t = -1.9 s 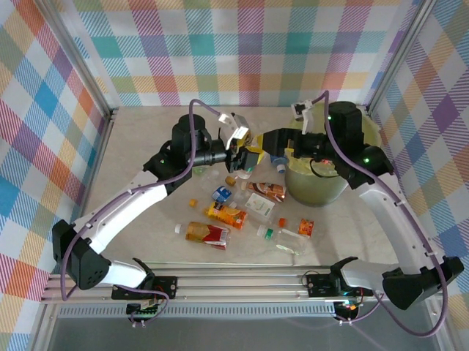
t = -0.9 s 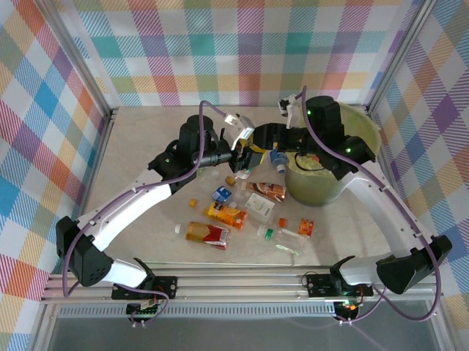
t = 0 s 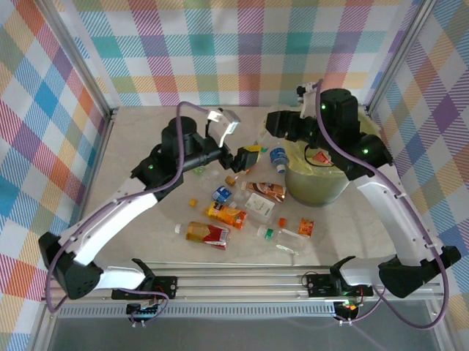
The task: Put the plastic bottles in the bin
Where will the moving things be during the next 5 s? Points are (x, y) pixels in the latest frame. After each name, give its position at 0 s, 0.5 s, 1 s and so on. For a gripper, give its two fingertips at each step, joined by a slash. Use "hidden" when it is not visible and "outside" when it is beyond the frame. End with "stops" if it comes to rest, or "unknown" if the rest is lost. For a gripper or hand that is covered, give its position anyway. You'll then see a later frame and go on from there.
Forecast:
clear bottle with green-and-white label: (270, 128) (300, 99) (331, 102) (327, 124) (321, 141) (316, 146) (314, 148) (314, 148) (314, 148) (314, 148) hidden
robot's left gripper: (240, 124)/(260, 147) (213, 129)/(238, 147) (196, 135)/(225, 147) (186, 138)/(217, 146) (183, 141)/(214, 148) (183, 141)/(213, 148) (182, 143)/(213, 149) (180, 143)/(211, 148) (162, 160)/(192, 155) (158, 197)/(182, 182) (166, 229)/(186, 210)
robot's right gripper: (268, 117)/(282, 117) (297, 87)/(316, 86) (322, 94)/(341, 95) (314, 115)/(332, 115) (306, 130)/(323, 130) (301, 131)/(317, 132) (299, 142)/(321, 143) (301, 130)/(330, 132) (303, 122)/(334, 125) (302, 126)/(332, 130) (300, 136)/(329, 139)

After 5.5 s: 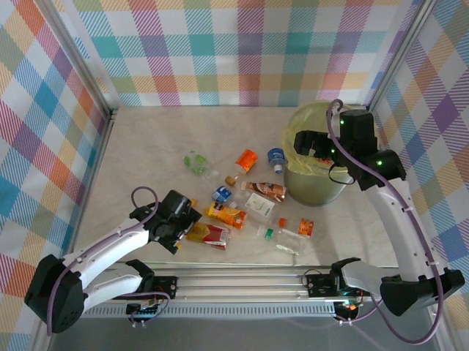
bottle with red-and-gold label: (204, 234) (204, 235) (204, 235) (202, 230) (195, 217) (193, 197) (200, 169) (214, 144) (225, 124) (235, 118) (247, 120)
robot's left gripper: (180, 243)/(196, 220) (188, 241)/(203, 219) (191, 242)/(200, 226) (190, 237)/(199, 222) (180, 221)/(187, 206) (172, 200)/(181, 185) (177, 163)/(189, 152) (193, 133)/(207, 125) (210, 109)/(223, 104) (223, 103)/(236, 100) (241, 105)/(252, 104)
robot's right gripper: (300, 139)/(328, 142) (300, 141)/(328, 143) (299, 141)/(327, 143) (299, 142)/(328, 144) (299, 142)/(327, 143) (297, 139)/(325, 141) (293, 140)/(319, 142) (283, 135)/(304, 136) (274, 130)/(290, 131) (263, 131)/(278, 130) (245, 131)/(263, 128)

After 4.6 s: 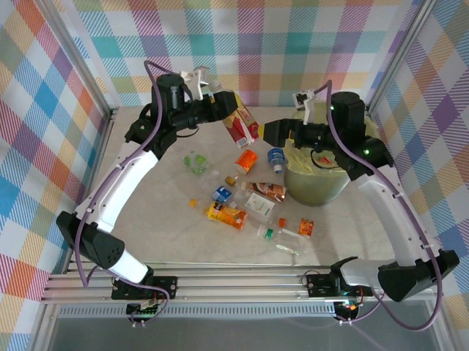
bottle with red-and-gold label: (237, 117) (250, 121) (254, 127) (250, 131) (263, 132) (300, 127) (329, 127) (327, 134) (325, 142) (322, 147) (320, 149)
robot's left gripper: (226, 102)/(238, 99) (242, 107)/(254, 105) (244, 114)/(257, 112) (238, 114)/(259, 110) (187, 108)/(212, 103) (168, 116)/(196, 109) (167, 123)/(196, 115) (168, 128)/(197, 120) (170, 131)/(198, 123) (172, 135)/(199, 126) (172, 137)/(200, 128)
robot's right gripper: (259, 130)/(275, 129) (241, 133)/(259, 128) (237, 136)/(250, 131) (242, 133)/(253, 129) (258, 129)/(272, 126) (290, 125)/(305, 124) (319, 126)/(334, 129) (316, 136)/(331, 140) (309, 150)/(328, 154) (304, 154)/(328, 159) (304, 151)/(330, 156)

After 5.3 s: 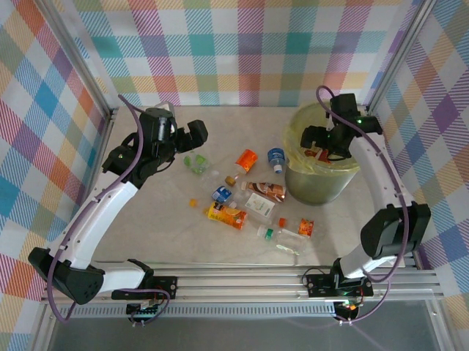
clear bottle with lime-green label: (199, 165) (199, 165) (199, 165) (199, 165) (199, 165) (199, 165) (199, 165) (200, 162) (196, 143) (195, 124) (206, 124)
robot's left gripper: (172, 138)/(199, 128) (173, 139)/(200, 130) (177, 148)/(202, 138) (187, 175)/(210, 164) (185, 179)/(205, 164) (187, 168)/(204, 152) (190, 168)/(204, 154) (193, 163)/(202, 154) (189, 142)/(198, 133) (185, 120)/(194, 111) (202, 122)/(209, 114)
robot's right gripper: (308, 143)/(335, 149) (313, 129)/(341, 136) (311, 128)/(338, 134) (286, 151)/(311, 152) (279, 162)/(305, 164) (278, 161)/(303, 163) (274, 158)/(299, 160) (274, 158)/(298, 160) (273, 153)/(297, 155) (267, 149)/(289, 149) (243, 152)/(263, 149)

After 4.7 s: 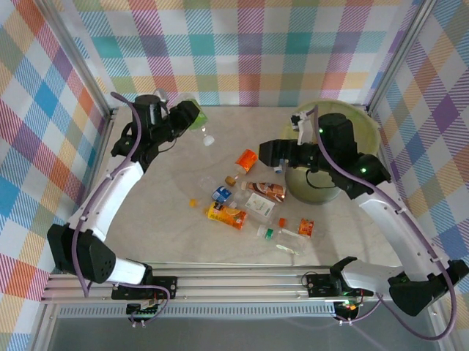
clear bottle with lime-green label: (196, 118) (213, 128) (225, 135) (227, 135) (231, 136) (245, 134) (281, 125) (331, 125) (325, 137) (316, 139) (313, 140)
robot's left gripper: (190, 117)/(197, 109) (213, 127)/(220, 120) (220, 131)/(227, 124) (222, 131)/(229, 124) (220, 136)/(232, 124) (199, 133)/(218, 120) (164, 141)/(186, 128) (164, 144)/(187, 131) (166, 148)/(189, 135) (167, 150)/(191, 138) (169, 155)/(193, 143)
robot's right gripper: (258, 150)/(279, 148) (232, 151)/(253, 147) (222, 144)/(241, 142) (220, 143)/(234, 142) (223, 143)/(232, 142) (238, 142)/(248, 141) (276, 129)/(290, 129) (320, 129)/(335, 132) (315, 145)/(329, 149) (304, 147)/(324, 152) (298, 145)/(323, 152)

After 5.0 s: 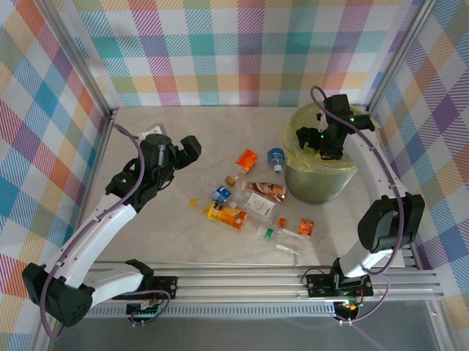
clear bottle with blue label: (218, 191) (218, 191) (218, 191) (218, 191) (218, 191) (218, 190) (219, 188) (222, 179) (243, 143) (265, 107) (306, 99)
robot's left gripper: (169, 155)/(193, 143) (182, 184)/(204, 172) (191, 199)/(213, 187) (194, 185)/(215, 172) (199, 184)/(219, 170) (201, 186)/(219, 173) (205, 180)/(216, 173) (203, 173)/(214, 165) (202, 133)/(214, 126) (237, 90)/(248, 84) (298, 77)/(309, 75)
robot's right gripper: (298, 145)/(323, 152) (303, 136)/(329, 144) (308, 142)/(334, 150) (312, 151)/(338, 160) (314, 151)/(339, 160) (313, 148)/(338, 157) (312, 147)/(337, 156) (312, 146)/(336, 156) (312, 143)/(336, 153) (322, 140)/(344, 147) (323, 144)/(345, 151)

